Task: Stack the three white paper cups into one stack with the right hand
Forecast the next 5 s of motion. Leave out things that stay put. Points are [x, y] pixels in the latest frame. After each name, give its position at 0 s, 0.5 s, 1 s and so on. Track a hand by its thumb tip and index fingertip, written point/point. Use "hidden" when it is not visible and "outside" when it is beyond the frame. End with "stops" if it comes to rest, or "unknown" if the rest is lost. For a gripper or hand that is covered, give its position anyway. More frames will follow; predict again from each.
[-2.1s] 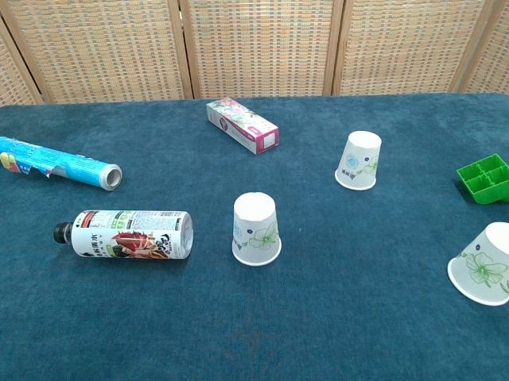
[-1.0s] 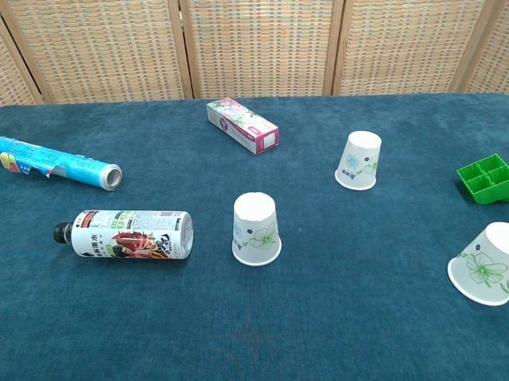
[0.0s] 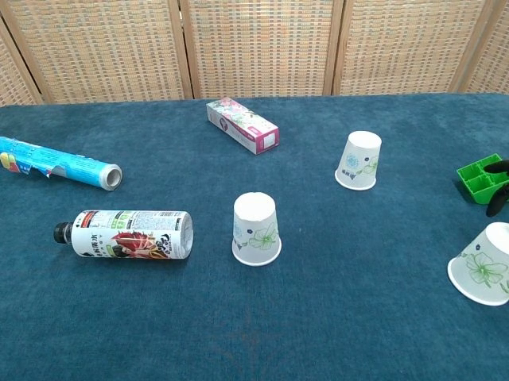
white paper cup with flower print: [488, 264] [490, 264] [482, 236] [423, 155] [382, 125] [370, 123] [367, 122] [371, 123] [380, 126] [379, 127] [364, 158]
five-fingered robot hand: [507, 268]/[488, 214] [507, 274]/[493, 230] [507, 249]/[491, 203] [445, 167]/[431, 119] [400, 135]/[390, 91] [385, 132]/[378, 92] [381, 131]/[373, 93] [385, 131]/[377, 94] [394, 133]/[386, 97] [395, 133]/[383, 97] [396, 137]/[374, 92]

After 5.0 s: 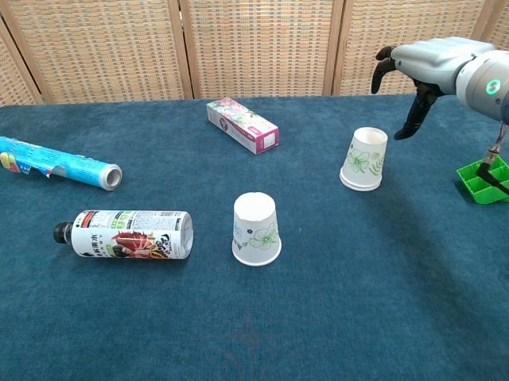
white paper cup with flower print: [256, 229] [256, 229] [256, 229] [256, 229] [256, 230] [257, 225] [284, 173] [345, 125] [372, 121] [381, 123] [367, 155]
five-fingered robot hand: [396, 137]/[374, 92] [375, 167]/[342, 117] [327, 211]/[285, 158] [275, 219]/[241, 168] [283, 233]/[252, 189] [274, 228]/[253, 191] [303, 178]/[283, 140] [363, 130]/[347, 92] [390, 124]/[375, 88] [400, 123]/[384, 90] [410, 127]/[387, 79]

